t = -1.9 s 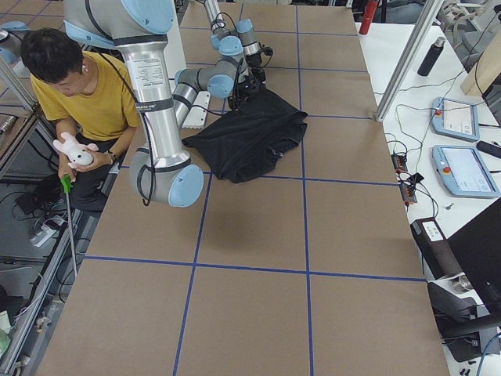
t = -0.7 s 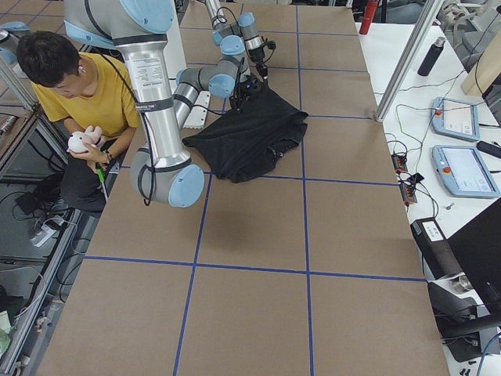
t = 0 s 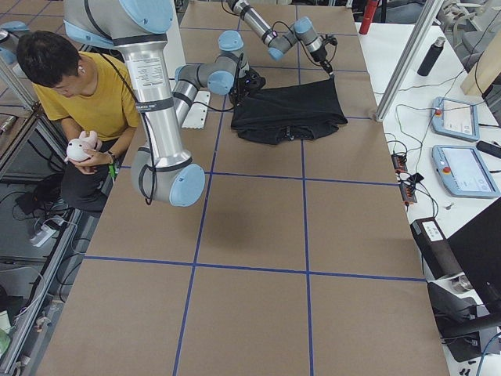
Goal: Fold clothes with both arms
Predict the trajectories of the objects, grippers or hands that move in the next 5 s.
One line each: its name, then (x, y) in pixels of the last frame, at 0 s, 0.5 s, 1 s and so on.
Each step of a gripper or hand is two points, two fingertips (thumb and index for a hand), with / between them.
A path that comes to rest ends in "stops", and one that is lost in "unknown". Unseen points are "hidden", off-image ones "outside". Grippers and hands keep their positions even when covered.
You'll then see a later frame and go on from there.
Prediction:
pink and white plush toy: (81, 147) (75, 140) (78, 148) (81, 157) (85, 166) (80, 160) (73, 153) (67, 145) (73, 151) (81, 156) (86, 155)
hand on the left: (92, 164)/(95, 172) (77, 136)/(68, 142) (81, 141)/(71, 147) (87, 149)/(77, 156) (93, 157)/(84, 165) (89, 151)/(79, 158) (83, 144)/(73, 149) (77, 136)/(67, 141) (70, 144)/(66, 151) (67, 151)/(69, 159) (82, 147)/(80, 154)
hand on the right: (85, 151)/(70, 160) (85, 175)/(80, 183) (86, 174)/(81, 183) (88, 170)/(81, 180) (89, 166)/(81, 177) (90, 167)/(82, 178) (90, 169)/(83, 179) (91, 171)/(84, 179) (88, 163)/(80, 174) (86, 156)/(78, 169) (88, 157)/(78, 168)
robot's left gripper: (338, 79)/(338, 79) (346, 77)/(348, 79) (330, 67)/(334, 71) (323, 63)/(326, 67) (319, 61)/(322, 65) stops
robot's right gripper: (256, 93)/(241, 106) (256, 91)/(243, 104) (250, 96)/(243, 109) (250, 101)/(253, 108) (246, 108)/(251, 112) (242, 112)/(246, 115) (243, 114)/(247, 117) (246, 114)/(246, 115) (243, 119)/(243, 119) (232, 125)/(232, 125) (237, 120)/(236, 126)

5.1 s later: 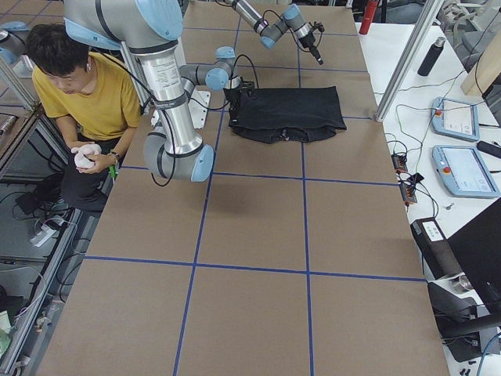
pink and white plush toy: (87, 155) (50, 130) (44, 125) (56, 132) (63, 138) (64, 144) (55, 135) (45, 126) (49, 133) (53, 140) (59, 148)
hand on the left: (85, 146)/(81, 153) (61, 130)/(53, 134) (57, 125)/(47, 129) (64, 128)/(54, 132) (71, 131)/(59, 134) (74, 133)/(63, 136) (68, 129)/(56, 131) (59, 124)/(48, 124) (55, 123)/(43, 124) (53, 123)/(42, 126) (59, 130)/(49, 133)
hand on the right: (88, 157)/(78, 168) (95, 173)/(88, 180) (94, 178)/(89, 185) (89, 178)/(84, 185) (87, 177)/(82, 185) (88, 176)/(83, 184) (87, 175)/(82, 182) (86, 173)/(80, 179) stops
robot's left gripper: (318, 61)/(321, 65) (318, 61)/(321, 65) (318, 61)/(321, 65) (318, 62)/(322, 65) (318, 61)/(322, 65) (318, 61)/(322, 65) (318, 61)/(322, 64) (292, 61)/(296, 58) (259, 66)/(265, 62) (243, 80)/(250, 77) (228, 89)/(235, 88)
robot's right gripper: (238, 118)/(236, 125) (247, 116)/(236, 128) (247, 121)/(234, 133) (244, 124)/(232, 134) (242, 127)/(235, 132) (239, 129)/(238, 130) (238, 124)/(237, 125) (236, 121)/(236, 122) stops

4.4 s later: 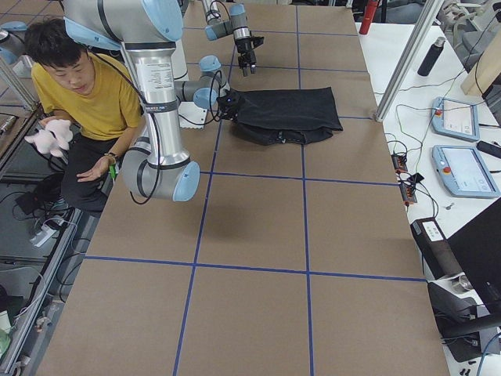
black T-shirt: (285, 116) (285, 116) (285, 116) (285, 116) (284, 115) (282, 115) (264, 114) (270, 116) (276, 117) (281, 118) (287, 119)
pink and white plush toy: (52, 138) (57, 146) (63, 154) (68, 158) (69, 152) (71, 147) (78, 156) stops
hand on the left: (52, 121)/(40, 124) (58, 128)/(47, 131) (64, 135)/(54, 139) (69, 140)/(60, 145) (71, 140)/(63, 146) (73, 140)/(66, 147) (77, 144)/(73, 152) (77, 144)/(74, 152) (80, 145)/(75, 153) (82, 147)/(76, 153) (84, 149)/(77, 154)
hand on the right: (82, 173)/(78, 179) (82, 173)/(78, 179) (83, 173)/(78, 179) (83, 170)/(77, 178) (85, 162)/(73, 170) (87, 153)/(71, 164) (88, 150)/(79, 163) stops
robot's left gripper: (246, 77)/(253, 75) (231, 87)/(238, 86) (224, 91)/(231, 91) (230, 93)/(234, 93) (235, 93)/(235, 93) (229, 87)/(229, 87) (225, 73)/(225, 73) (243, 65)/(244, 65) (273, 74)/(274, 74) (292, 81)/(292, 81) (317, 80)/(323, 79)
robot's right gripper: (235, 121)/(235, 122) (235, 121)/(234, 122) (235, 121)/(234, 122) (235, 121)/(234, 122) (235, 121)/(234, 121) (230, 118)/(229, 118) (215, 109)/(214, 110) (230, 104)/(230, 104) (268, 106)/(267, 106) (298, 114)/(297, 114) (329, 117)/(322, 123)

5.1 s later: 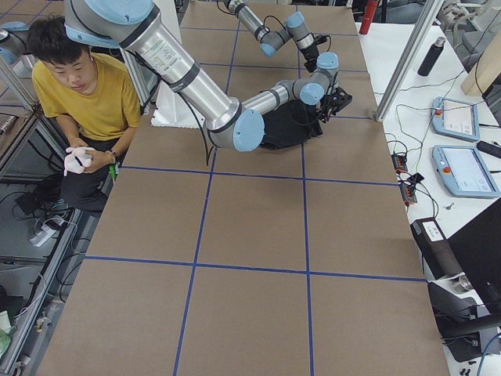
pink and white plush toy: (78, 160) (78, 161) (78, 162) (63, 146) (44, 125) (69, 152) hidden hidden hidden hidden hidden
green-handled reacher stick: (117, 204) (117, 204) (117, 204) hidden hidden hidden hidden hidden hidden hidden (65, 221)
hand on the left: (85, 149)/(78, 154) (85, 149)/(78, 155) (85, 149)/(78, 156) (73, 139)/(65, 144) (54, 124)/(43, 125) outside outside outside outside outside outside
hand on the right: (86, 152)/(80, 167) (85, 153)/(80, 168) (84, 154)/(80, 169) outside outside outside outside (101, 161)/(98, 169) outside outside outside
robot's left gripper: (319, 79)/(326, 77) (319, 73)/(329, 72) (310, 52)/(311, 56) (306, 21)/(302, 26) (298, 5)/(293, 10) outside/(294, 3) outside outside outside outside/(294, 1) outside/(294, 2)
robot's right gripper: (333, 115)/(324, 122) (341, 111)/(328, 123) (333, 142)/(327, 158) (321, 188)/(323, 209) (317, 215)/(322, 240) (309, 219)/(311, 245) (293, 217)/(295, 243) (289, 213)/(291, 238) (284, 212)/(285, 237) stops

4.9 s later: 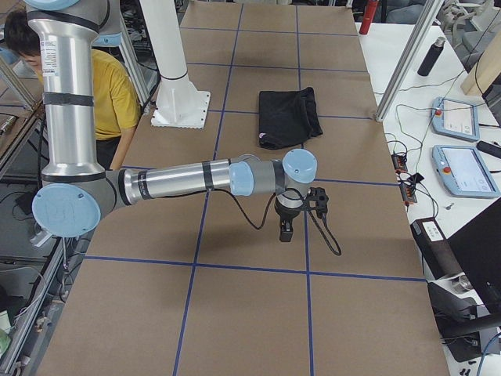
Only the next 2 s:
pink and white plush toy: hidden hidden hidden (62, 260) (36, 320)
green-handled reacher stick: (64, 221) (70, 220) (76, 220) (72, 226) (45, 249)
hand on the right: outside outside outside (85, 214)/(79, 223) (85, 156)/(78, 164)
robot's right gripper: (282, 214)/(283, 238) (283, 211)/(285, 236) (281, 202)/(283, 227) (281, 197)/(283, 221) (281, 195)/(283, 220)

